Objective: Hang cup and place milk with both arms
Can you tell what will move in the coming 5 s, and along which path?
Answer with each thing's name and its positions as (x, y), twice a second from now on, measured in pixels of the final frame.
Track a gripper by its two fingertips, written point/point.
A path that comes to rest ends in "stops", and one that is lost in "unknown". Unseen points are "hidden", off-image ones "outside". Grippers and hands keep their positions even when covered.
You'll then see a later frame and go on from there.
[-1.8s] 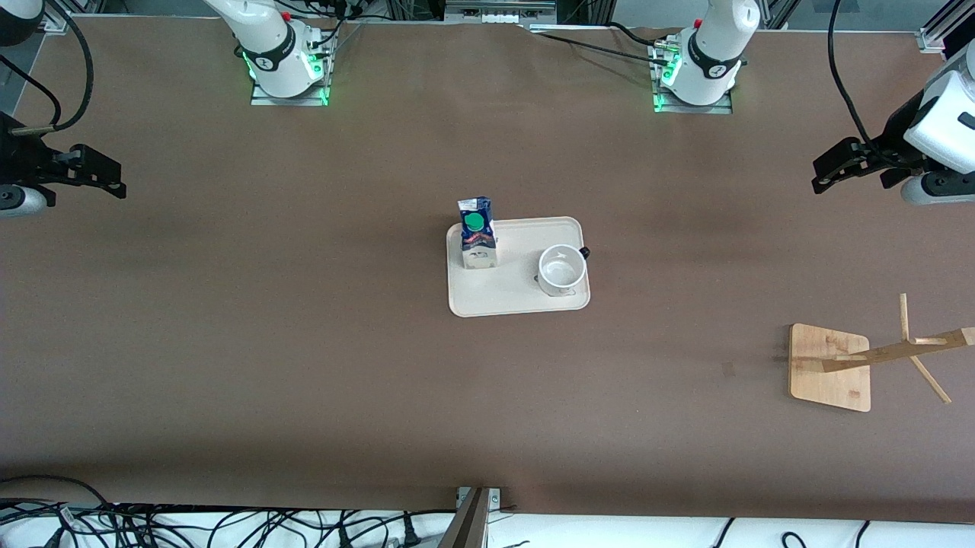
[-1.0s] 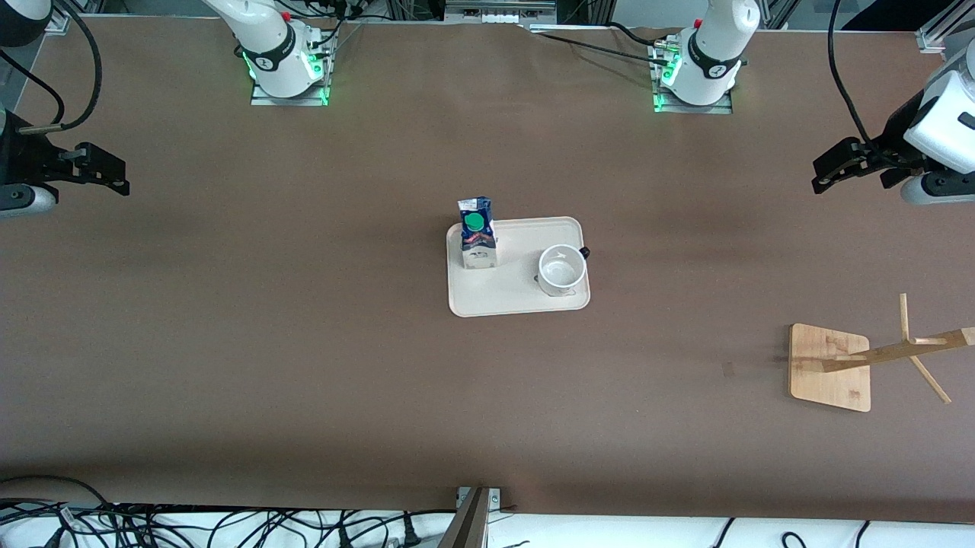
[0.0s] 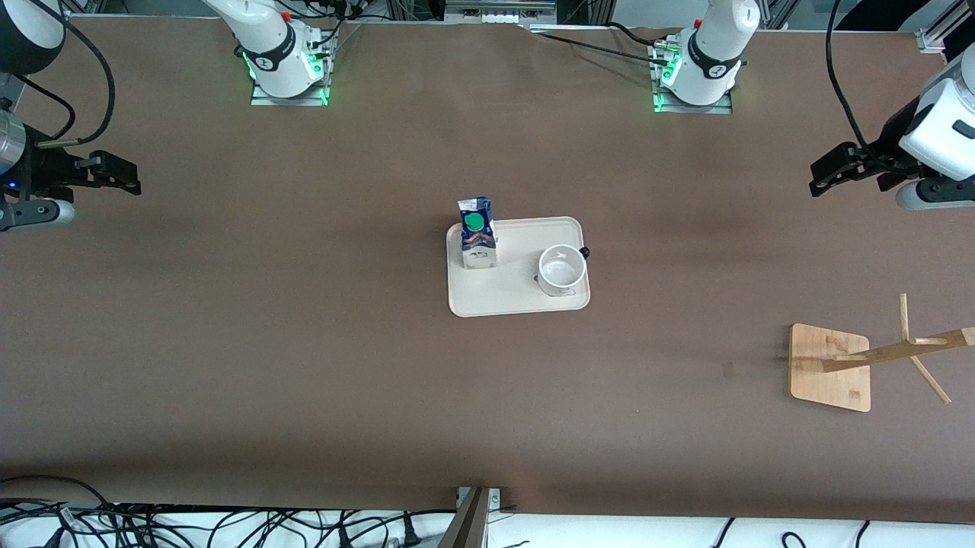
robot's right gripper: (74, 197)/(136, 190) (142, 217)/(201, 213) (159, 225)/(218, 225) (223, 224)/(277, 222) (312, 224)/(364, 225) (382, 226)/(434, 229) (423, 233)/(471, 235) (447, 228)/(494, 230) (453, 225)/(500, 226) (451, 223)/(497, 223) (449, 221)/(494, 221)

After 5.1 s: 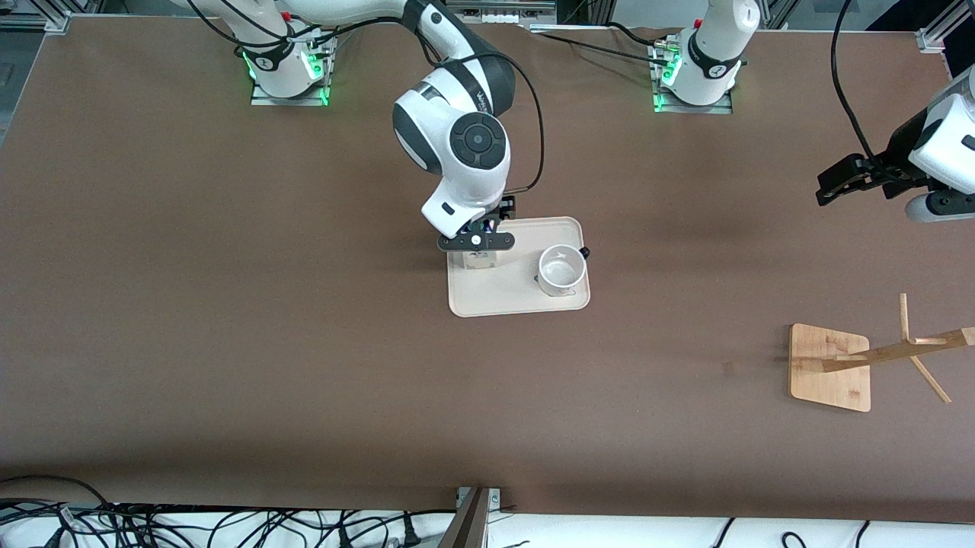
blue and white milk carton: (477, 233) (477, 233) (477, 233) (477, 229) (460, 214) (379, 212) (278, 224) (253, 233) (242, 237) (235, 239) (231, 241)
robot's left gripper: (821, 199)/(883, 193) (822, 200)/(883, 193) (822, 200)/(883, 194) (821, 200)/(883, 194) (815, 199)/(877, 194) (768, 212)/(827, 212) (718, 228)/(773, 233) (671, 252)/(723, 262) (604, 242)/(652, 259) (557, 224)/(599, 246) (542, 247)/(579, 271)
robot's right gripper: (449, 221)/(494, 221) (458, 221)/(487, 221) (460, 221)/(487, 221) (462, 219)/(489, 219) (443, 190)/(473, 190) (347, 187)/(380, 187) (214, 208)/(248, 206) (192, 226)/(222, 224) (198, 228)/(226, 225) (191, 229)/(219, 226) (191, 231)/(218, 228)

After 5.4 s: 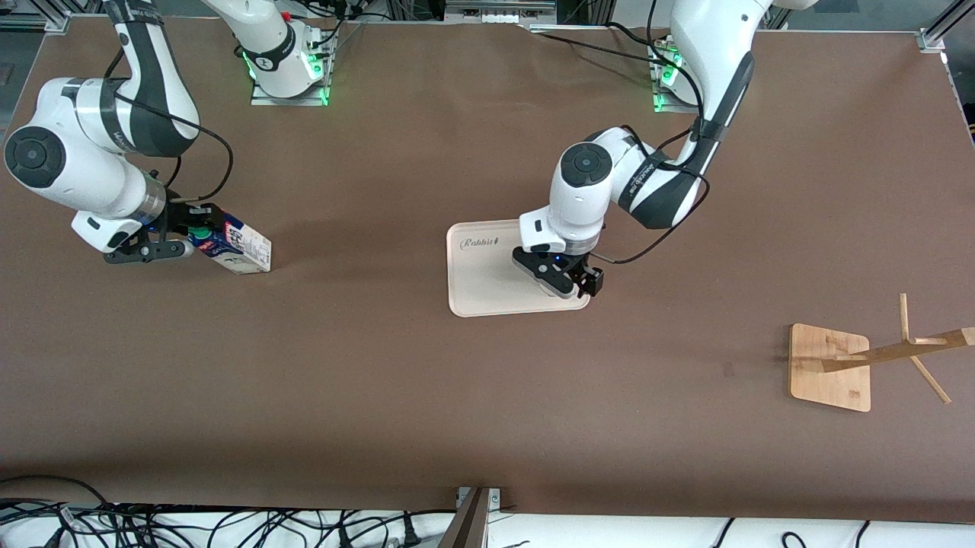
white cup with black handle: (561, 269) (561, 269) (561, 269) (561, 269) (564, 274) (607, 288) (708, 305) (800, 321) (852, 339) (873, 354) (876, 355)
robot's left gripper: (545, 269)/(579, 293) (548, 267)/(580, 294) (558, 266)/(586, 296) (562, 273)/(580, 292) (568, 283)/(570, 286) (596, 286)/(598, 288) (716, 304)/(718, 307) (824, 333)/(826, 336) (871, 355)/(872, 359) (881, 364)/(882, 367) (884, 366)/(884, 369)
robot's right gripper: (186, 231)/(217, 228) (155, 226)/(203, 222) (122, 214)/(174, 214) (95, 205)/(152, 206) (62, 189)/(122, 192) (50, 184)/(114, 187) (51, 183)/(114, 187) (64, 182)/(127, 184) stops

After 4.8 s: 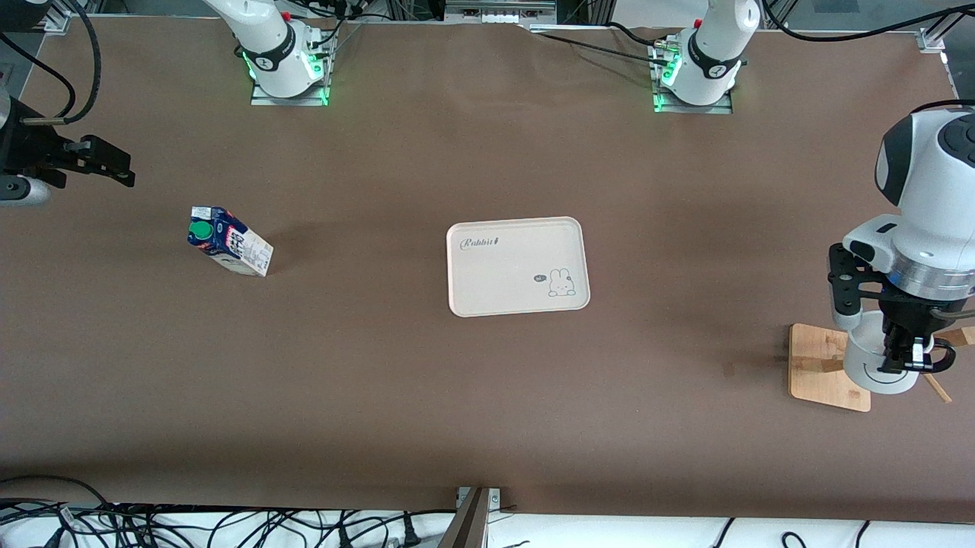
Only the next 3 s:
white cup with black handle: (882, 356) (869, 352) (865, 341) (865, 336) (875, 344) (887, 343) (893, 350)
robot's left gripper: (890, 367)/(891, 370) (877, 364)/(878, 368) (874, 353)/(875, 356) (873, 347)/(873, 351) (867, 336)/(868, 350) (872, 316)/(878, 358) (867, 265)/(907, 315)

